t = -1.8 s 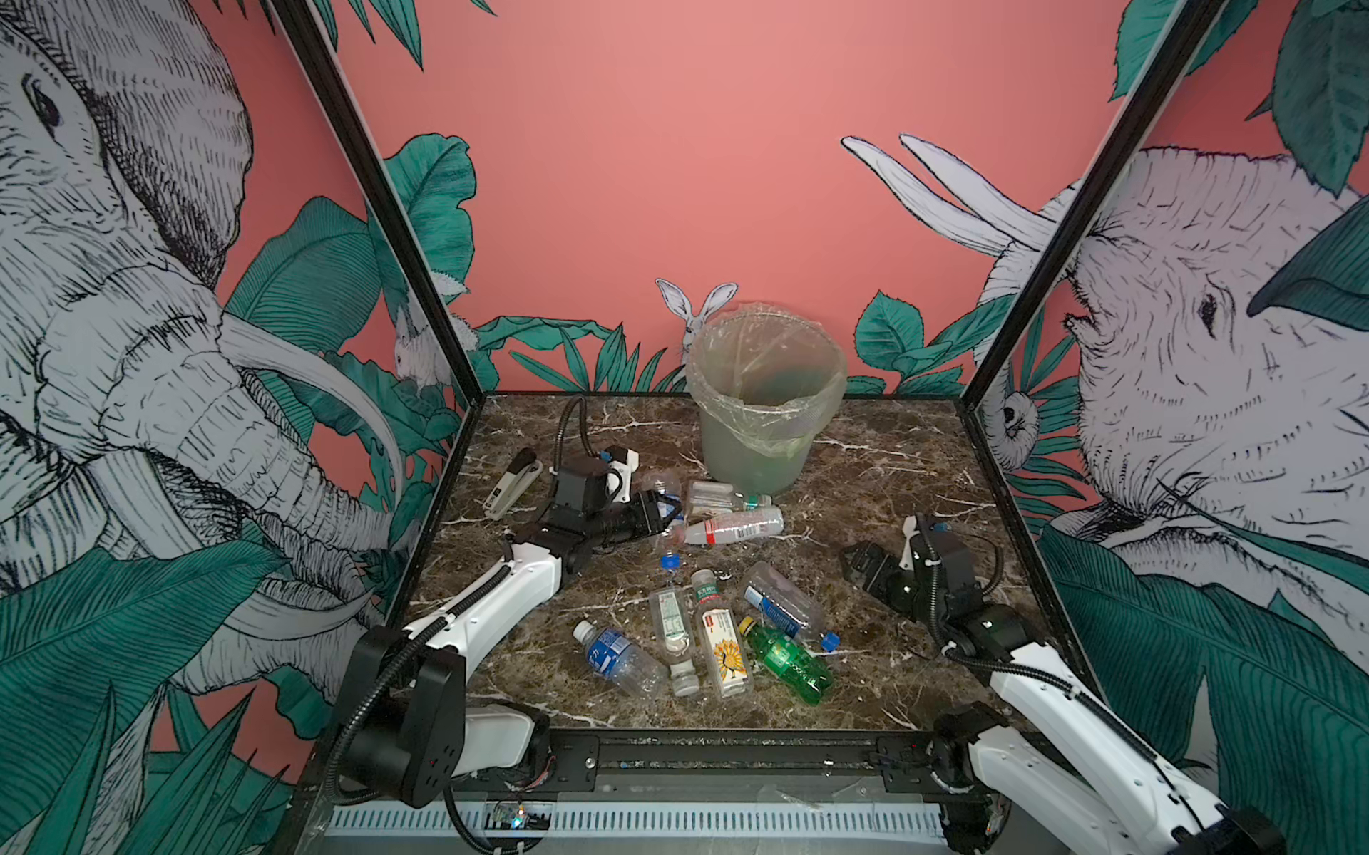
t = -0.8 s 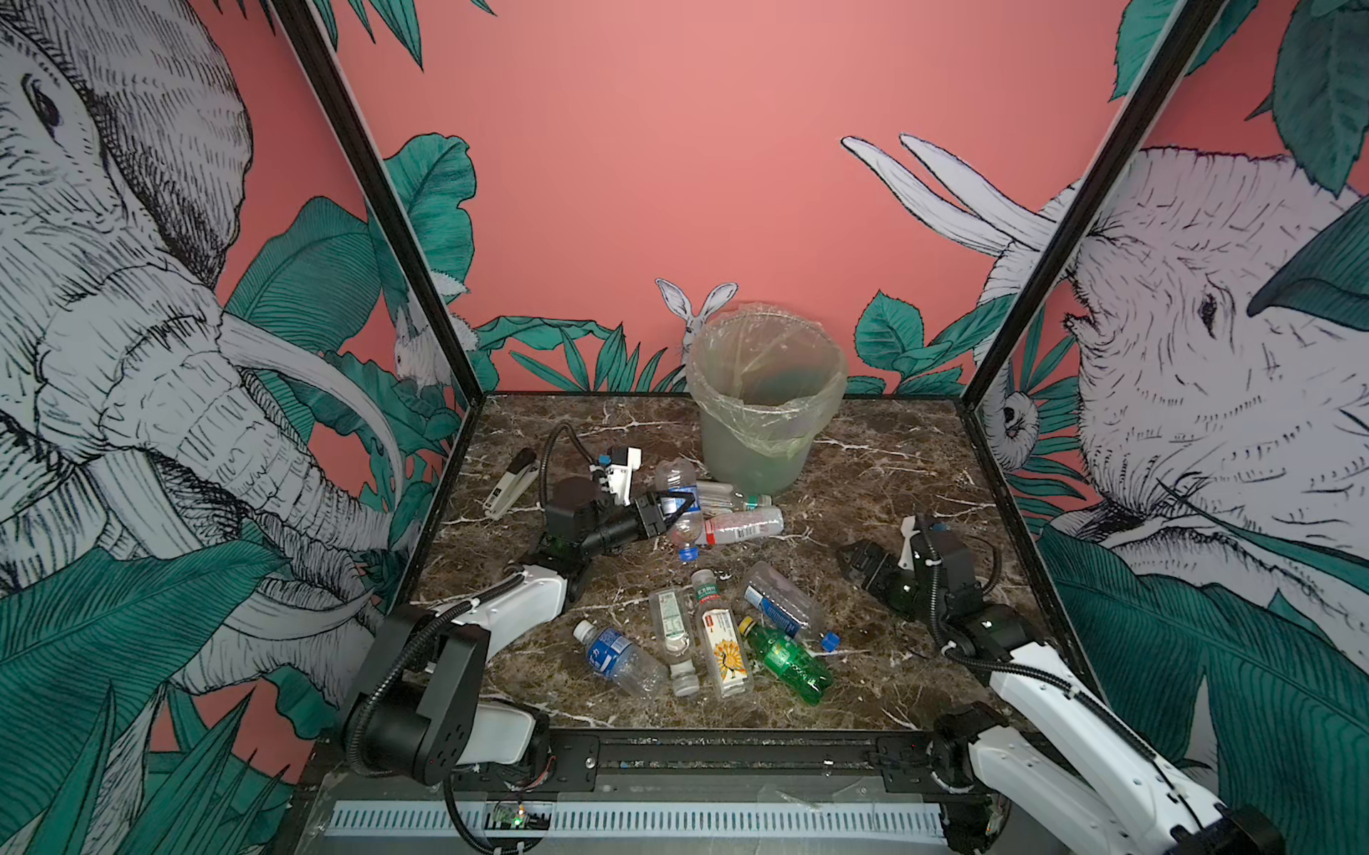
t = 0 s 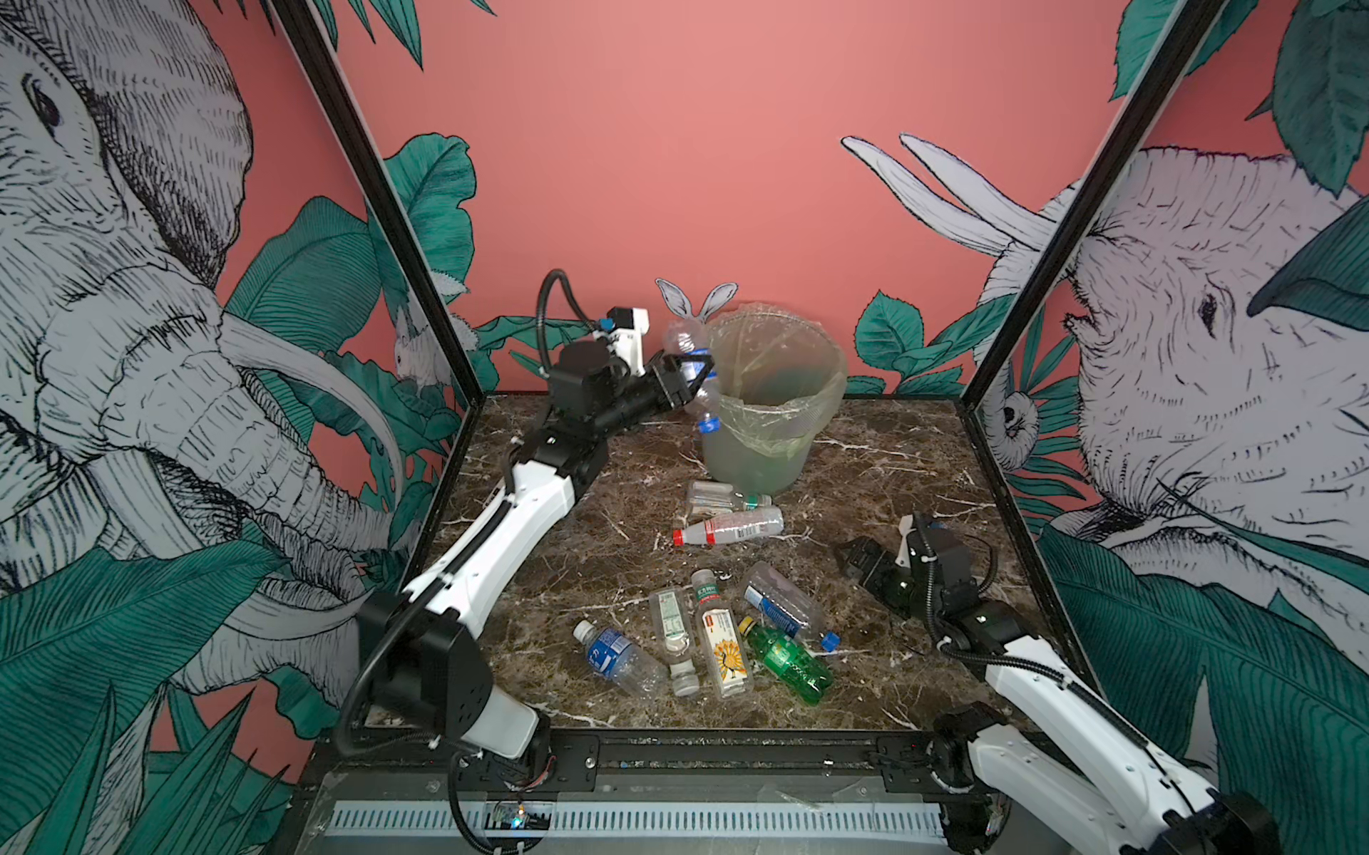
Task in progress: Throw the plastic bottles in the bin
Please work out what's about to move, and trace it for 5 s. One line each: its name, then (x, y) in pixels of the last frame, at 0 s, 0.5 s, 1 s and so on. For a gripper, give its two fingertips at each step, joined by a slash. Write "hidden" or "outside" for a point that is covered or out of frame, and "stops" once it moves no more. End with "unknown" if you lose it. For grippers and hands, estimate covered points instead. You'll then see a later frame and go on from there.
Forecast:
robot's left gripper: (693, 370)/(713, 364) (721, 291)/(755, 272) (657, 315)/(697, 312) (629, 407)/(669, 396) (616, 480)/(658, 466) (595, 512)/(642, 499) (582, 535)/(631, 520) (570, 549)/(618, 531) stops
robot's right gripper: (836, 549)/(874, 578) (845, 548)/(885, 575) (842, 554)/(885, 576) (836, 563)/(883, 576) (811, 589)/(862, 591) (790, 599)/(841, 592) (773, 605)/(822, 588) (761, 606)/(808, 584) (758, 604)/(804, 580) (762, 596)/(806, 573) (782, 597)/(819, 582)

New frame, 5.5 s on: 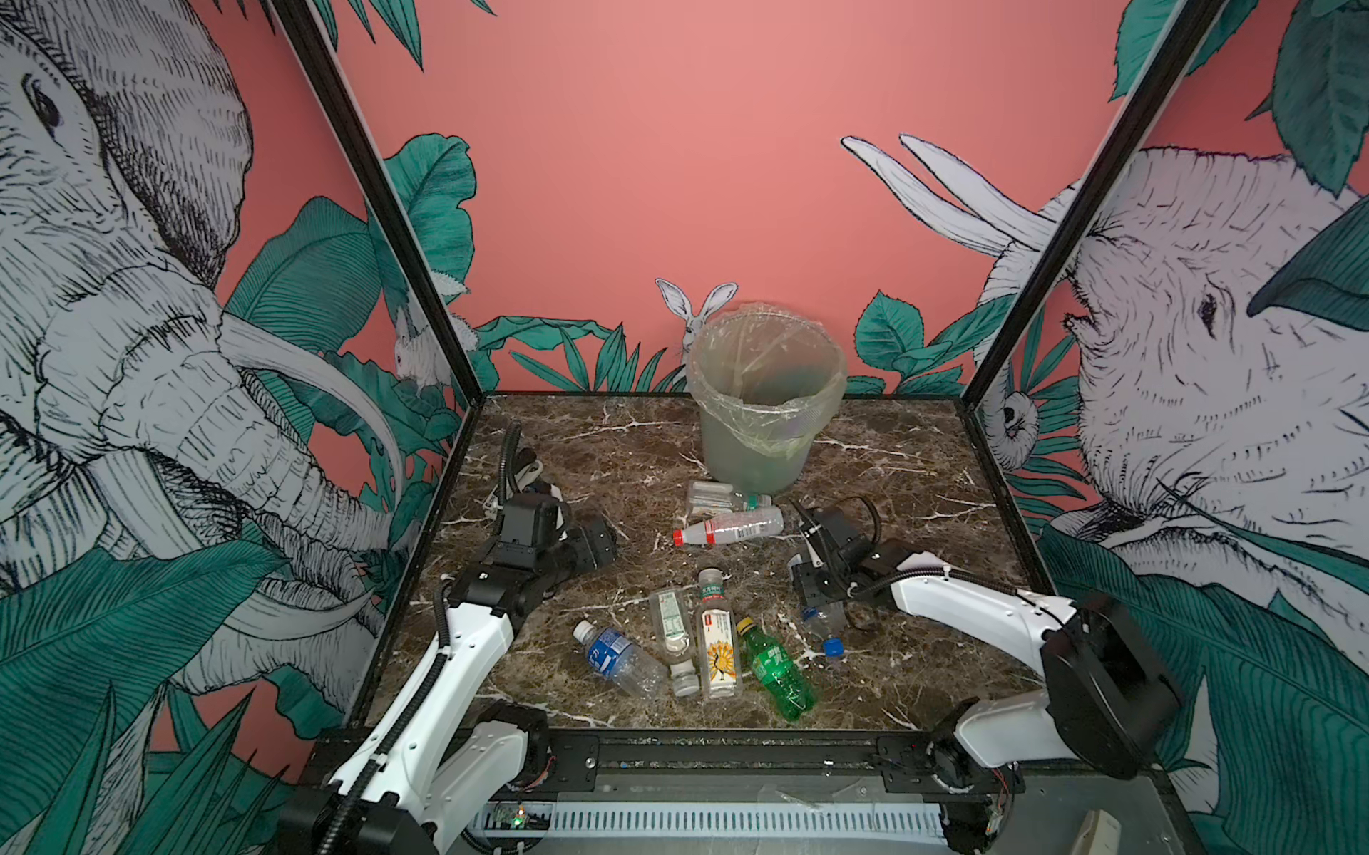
blue-label bottle with blue cap: (815, 601) (819, 590) (816, 571) (812, 553) (815, 531) (821, 497) (839, 495) (829, 455) (794, 371) hidden hidden
robot's right gripper: (796, 586)/(826, 579) (802, 569)/(830, 569) (798, 543)/(821, 549) (799, 526)/(819, 534) (806, 507)/(823, 515) (811, 472)/(825, 480) (833, 455)/(844, 462) (855, 489)/(867, 495) (812, 302)/(837, 325) (838, 315)/(870, 339) (846, 425)/(882, 446)

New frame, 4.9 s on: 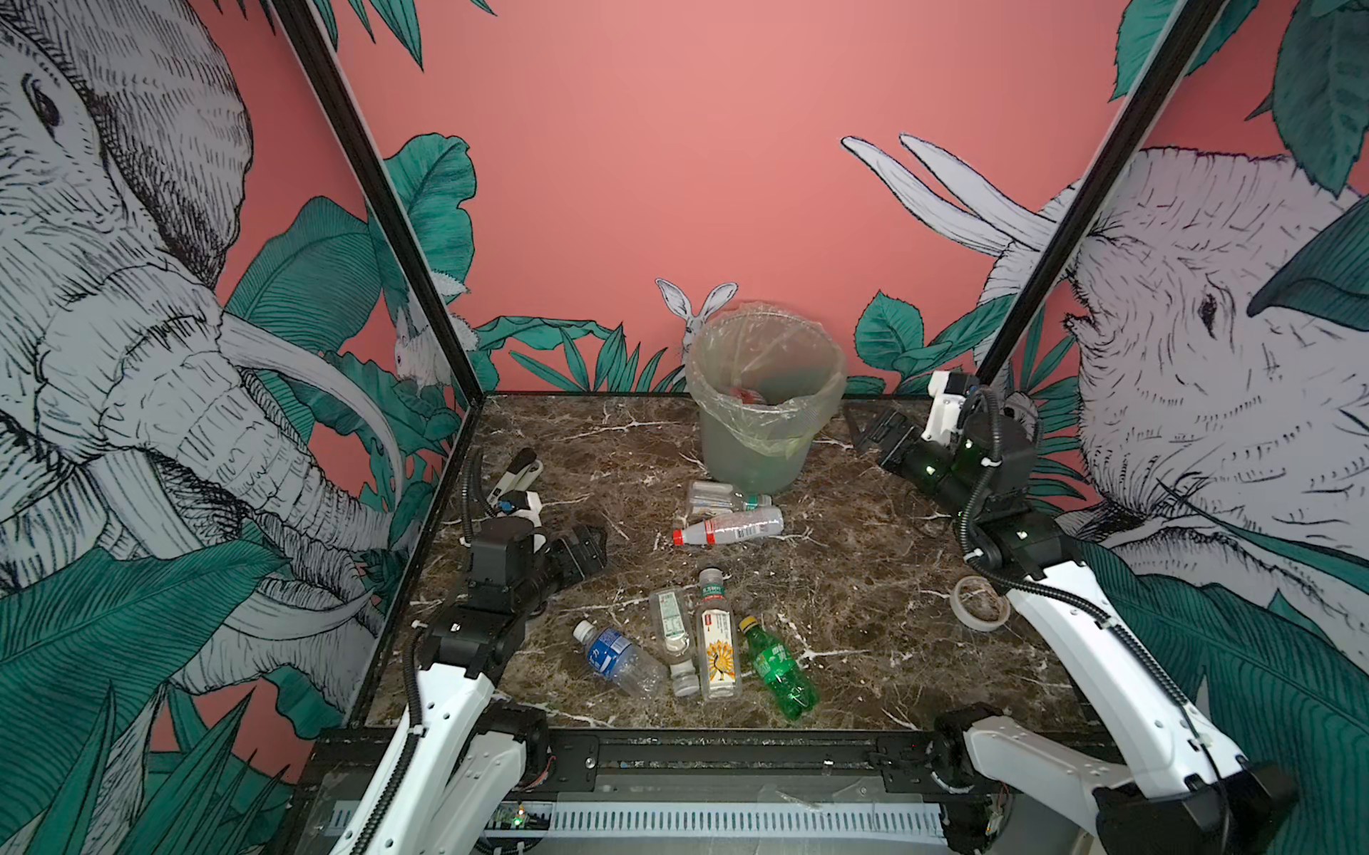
robot's left gripper: (560, 554)/(606, 533) (566, 576)/(610, 554) (564, 610)/(606, 581) (558, 641)/(596, 600) (553, 669)/(590, 622) (575, 678)/(616, 635) (585, 672)/(621, 629) (594, 664)/(621, 628) (597, 660)/(618, 634) (596, 645)/(618, 622) (597, 615)/(622, 597)
robot's right gripper: (845, 406)/(881, 426) (862, 466)/(899, 487) (848, 512)/(888, 533) (840, 541)/(884, 556) (833, 538)/(879, 550) (834, 542)/(880, 554) (839, 537)/(884, 553) (841, 537)/(886, 554) (841, 537)/(886, 555) (839, 534)/(883, 554) (836, 542)/(879, 567)

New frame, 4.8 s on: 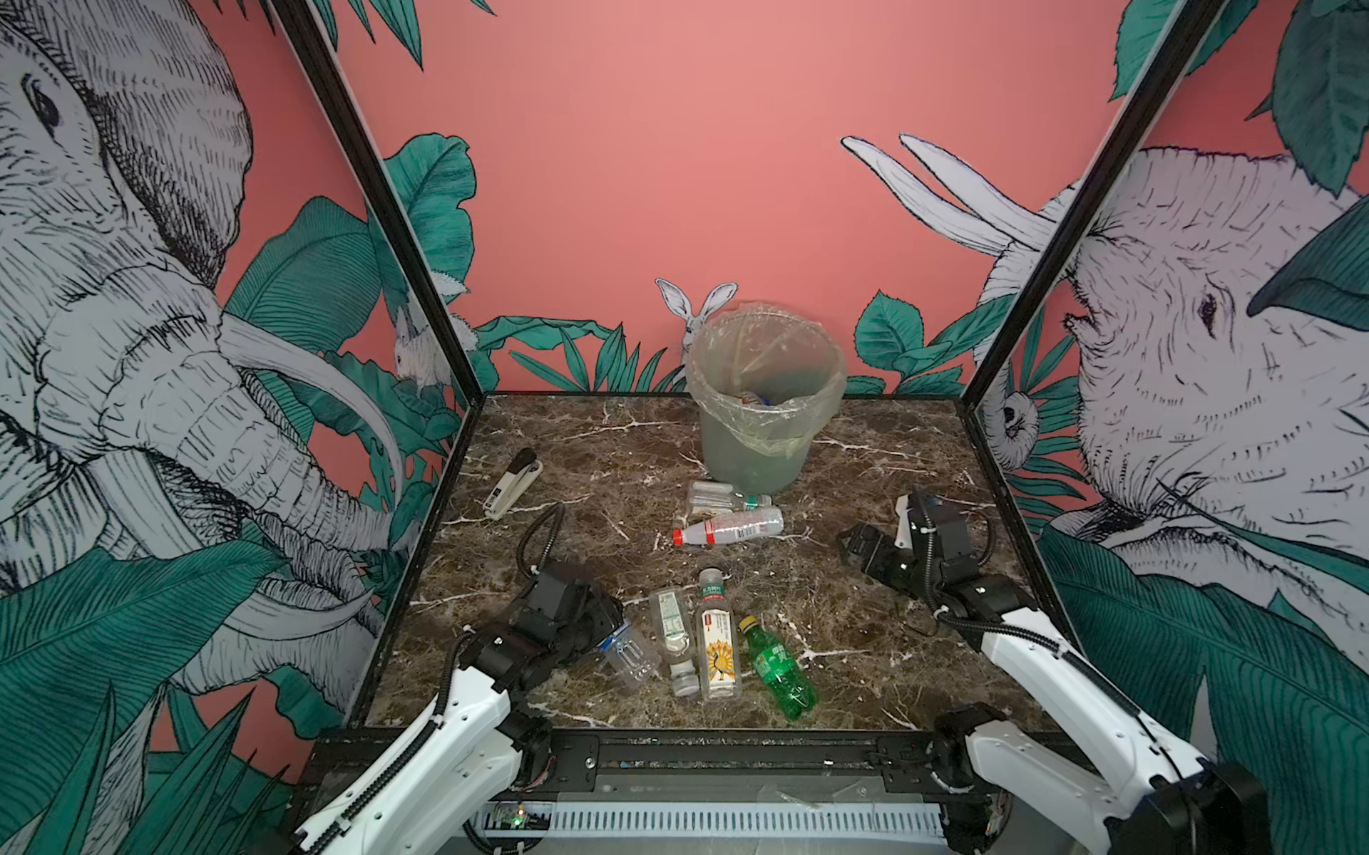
blue-label bottle with white cap: (625, 648) (631, 620) (648, 589) (656, 550) (675, 510) (679, 511) (682, 523) (723, 467) (764, 411) (772, 400) (772, 400)
robot's left gripper: (597, 626)/(621, 606) (606, 592)/(632, 576) (623, 566)/(646, 550) (638, 531)/(657, 516) (661, 490)/(677, 478) (673, 502)/(687, 494) (664, 510)/(680, 505) (704, 355)/(723, 348) (718, 307)/(752, 286) (649, 325)/(692, 320) (633, 416)/(678, 413)

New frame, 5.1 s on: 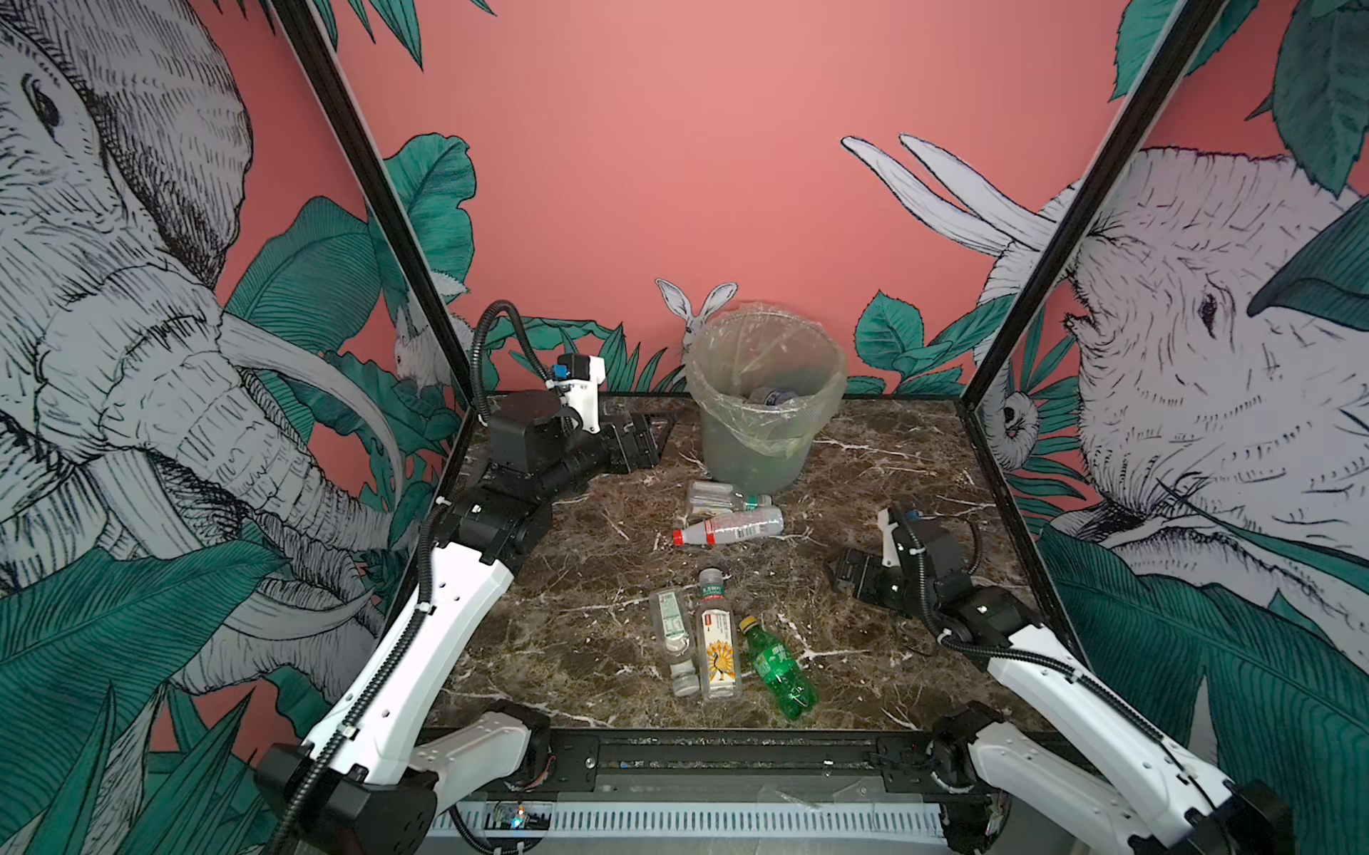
robot's left gripper: (628, 422)/(675, 421) (620, 463)/(668, 464) (617, 503)/(664, 504) (606, 539)/(654, 537) (596, 551)/(645, 547) (590, 560)/(639, 554) stops
robot's right gripper: (825, 563)/(873, 576) (812, 576)/(861, 581) (797, 598)/(846, 595) (775, 625)/(823, 613) (764, 647)/(813, 626) (754, 659)/(802, 636) (756, 669)/(799, 648) (756, 668)/(795, 650) (760, 667)/(792, 652) stops

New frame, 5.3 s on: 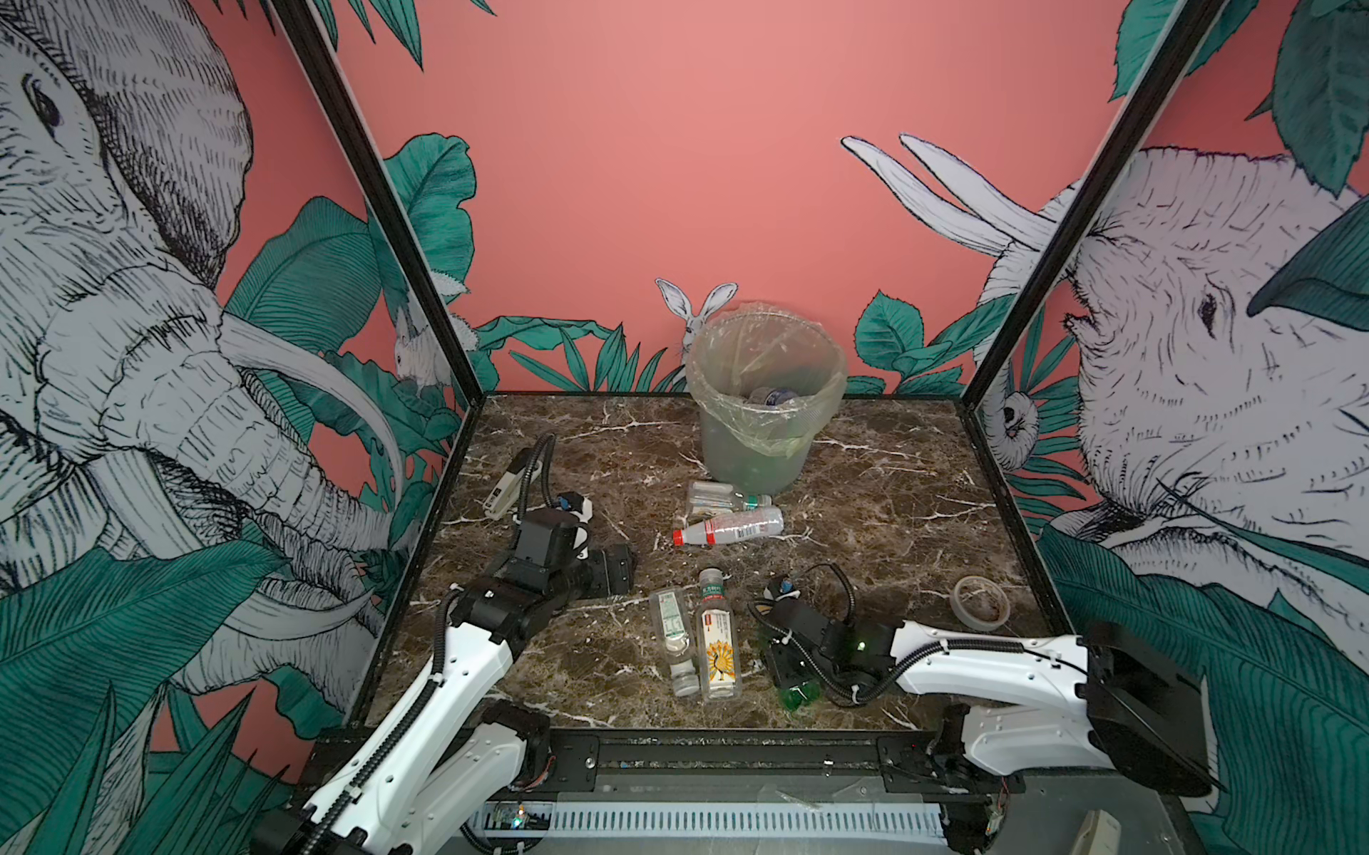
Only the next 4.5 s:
green bottle with yellow cap: (785, 658) (789, 652) (792, 640) (796, 628) (796, 609) (801, 584) (807, 557) (816, 527) (823, 508) (830, 496)
robot's right gripper: (763, 657)/(790, 647) (766, 650)/(792, 642) (776, 634)/(801, 633) (777, 619)/(799, 623) (781, 594)/(799, 602) (785, 574)/(802, 583) (795, 540)/(810, 550) (806, 516)/(819, 526) (814, 490)/(826, 500) (827, 496)/(837, 506)

